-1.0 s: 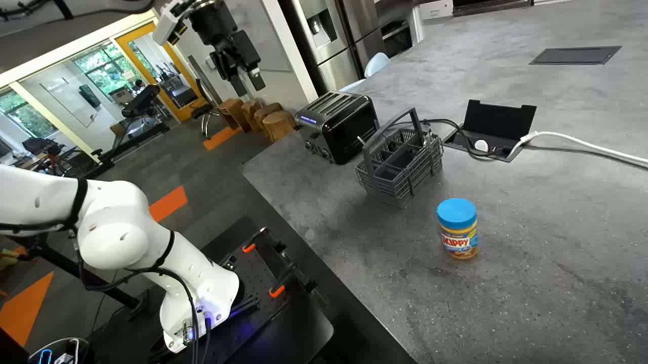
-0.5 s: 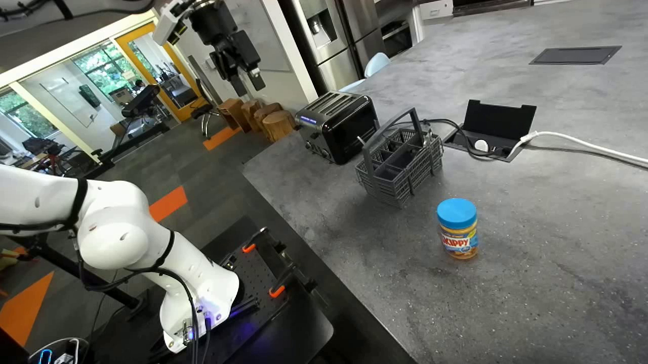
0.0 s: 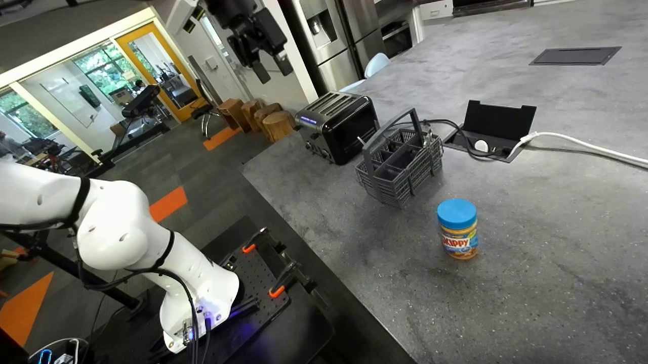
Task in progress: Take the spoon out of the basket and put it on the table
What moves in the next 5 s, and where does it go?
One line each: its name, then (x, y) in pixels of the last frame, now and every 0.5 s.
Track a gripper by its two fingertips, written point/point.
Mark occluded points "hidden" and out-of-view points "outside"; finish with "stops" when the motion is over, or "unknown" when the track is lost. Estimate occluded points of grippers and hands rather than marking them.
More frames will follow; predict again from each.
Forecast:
gripper: (291, 71)/(270, 80) (368, 77)/(329, 82) (395, 84)/(352, 86) (417, 90)/(372, 95) (452, 121)/(410, 125) (450, 123)/(413, 127) (447, 128)/(411, 131) (443, 134)/(410, 138) (442, 133)/(411, 138) (434, 134)/(418, 136) (428, 133)/(427, 133)

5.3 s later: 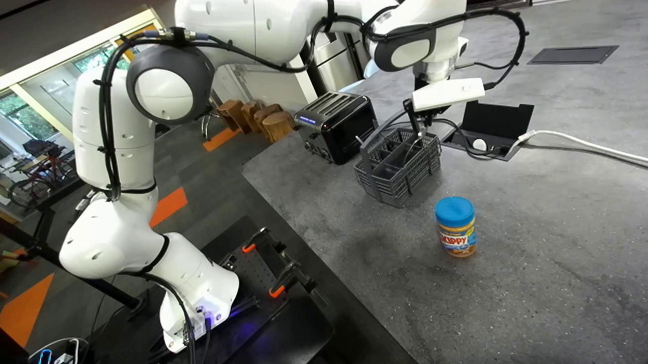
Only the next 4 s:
metal spoon: (411, 151) (409, 117) (398, 120) (384, 142) (377, 177) (369, 212) (364, 234) hidden hidden
gripper: (429, 124)/(427, 124) (426, 86)/(425, 86) (415, 71)/(413, 72) (400, 111)/(398, 111) (379, 166)/(378, 166) (368, 200)/(367, 200) (374, 227)/(373, 226) (390, 248)/(389, 247) (403, 253)/(388, 240)

